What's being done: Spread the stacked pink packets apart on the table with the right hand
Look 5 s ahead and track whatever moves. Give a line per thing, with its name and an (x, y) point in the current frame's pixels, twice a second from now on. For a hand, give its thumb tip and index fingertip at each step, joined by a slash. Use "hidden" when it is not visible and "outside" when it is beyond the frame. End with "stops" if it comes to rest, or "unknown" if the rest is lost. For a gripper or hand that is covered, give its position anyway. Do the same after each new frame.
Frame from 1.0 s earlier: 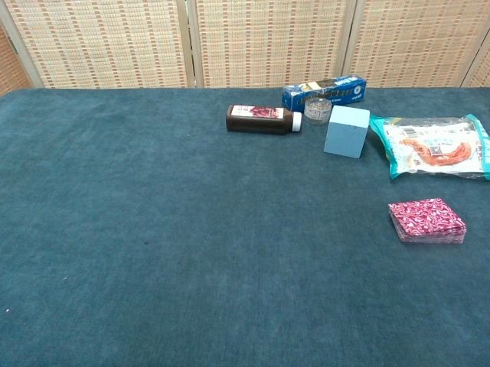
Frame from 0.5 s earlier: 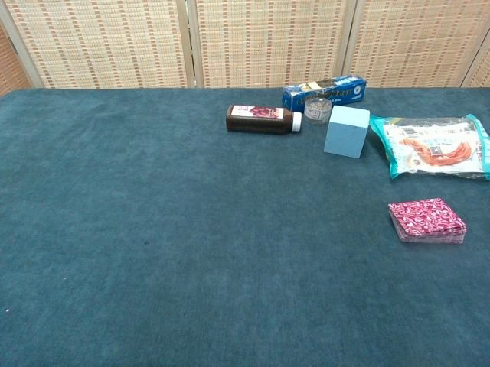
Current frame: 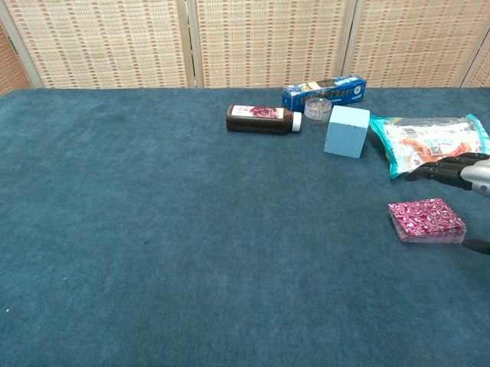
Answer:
pink patterned packet stack: (427, 218) (427, 218) (427, 218) (428, 219) (430, 219) (429, 218) (429, 211) (392, 203) (348, 253) stops
right robot hand: (463, 243)/(405, 177) (448, 244)/(398, 191) (441, 245)/(396, 198) (437, 243)/(398, 203) (434, 241)/(401, 206) (430, 239)/(401, 205) (428, 231)/(401, 196) (392, 226)/(361, 189) (353, 274)/(315, 233) (399, 256)/(342, 188) (456, 248)/(404, 186)

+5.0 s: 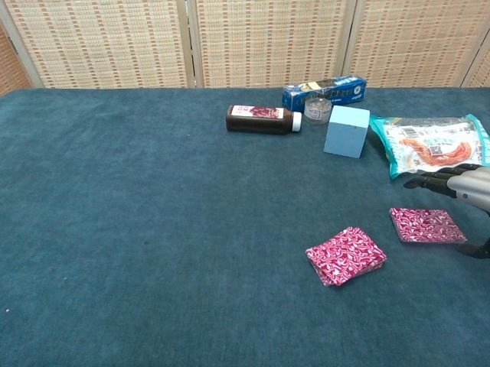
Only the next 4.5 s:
pink patterned packet stack: (427, 224) (427, 224) (428, 227) (427, 228) (426, 227) (421, 213) (369, 207) (328, 207) (320, 213) (321, 213)
right robot hand: (456, 248)/(404, 186) (442, 249)/(398, 200) (440, 248)/(405, 209) (439, 248)/(406, 211) (438, 245)/(407, 210) (432, 231)/(404, 196) (386, 229)/(357, 189) (344, 224)/(319, 185) (345, 222)/(314, 166) (384, 198)/(349, 133)

